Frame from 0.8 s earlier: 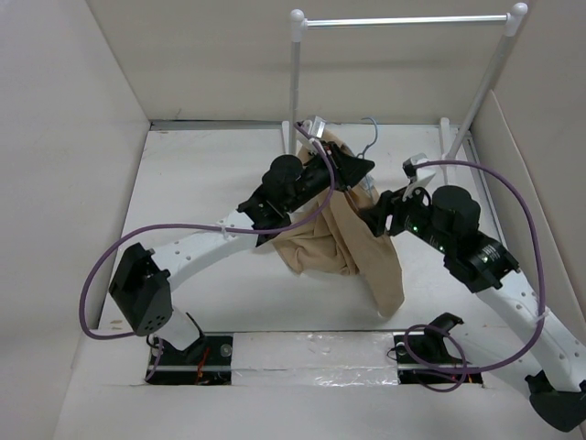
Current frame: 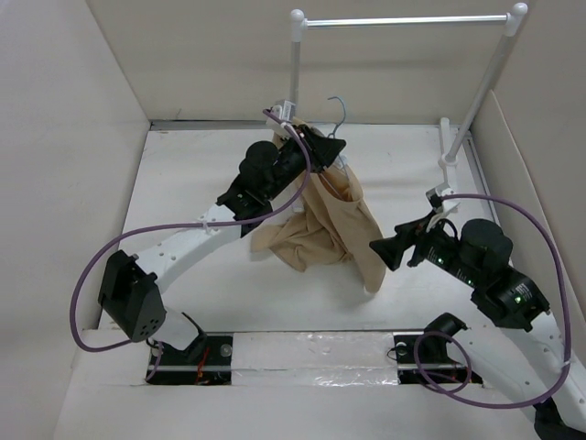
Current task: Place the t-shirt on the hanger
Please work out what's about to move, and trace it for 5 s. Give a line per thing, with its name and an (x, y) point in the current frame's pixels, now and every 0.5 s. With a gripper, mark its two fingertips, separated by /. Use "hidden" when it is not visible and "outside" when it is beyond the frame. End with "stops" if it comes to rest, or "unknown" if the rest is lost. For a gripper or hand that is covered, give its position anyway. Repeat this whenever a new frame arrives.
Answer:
tan t-shirt: (325, 214) (320, 207) (316, 199) (319, 200) (324, 202) (330, 204) (367, 178) (403, 157) (414, 146) (418, 144) (422, 146)
light blue hanger: (331, 159) (322, 149) (313, 138) (321, 142) (329, 145) (339, 145) (399, 110) (452, 80) (463, 68) (466, 68) (468, 72)
robot's left gripper: (340, 141)/(345, 141) (333, 134)/(337, 134) (319, 114)/(324, 114) (326, 117)/(331, 117) (339, 125)/(343, 125) (352, 126)/(355, 127) (336, 129)/(360, 134) (319, 187)/(326, 189) (316, 214)/(323, 217) (314, 217)/(323, 221) (301, 217)/(318, 223)
robot's right gripper: (369, 241)/(391, 228) (371, 243)/(377, 240) (373, 245)/(373, 245) (376, 230)/(395, 219) (343, 196)/(359, 185) (356, 179)/(356, 179) (408, 145)/(408, 145) (449, 105)/(449, 105) (463, 86)/(463, 86) (459, 96)/(459, 96) (449, 100)/(476, 107)

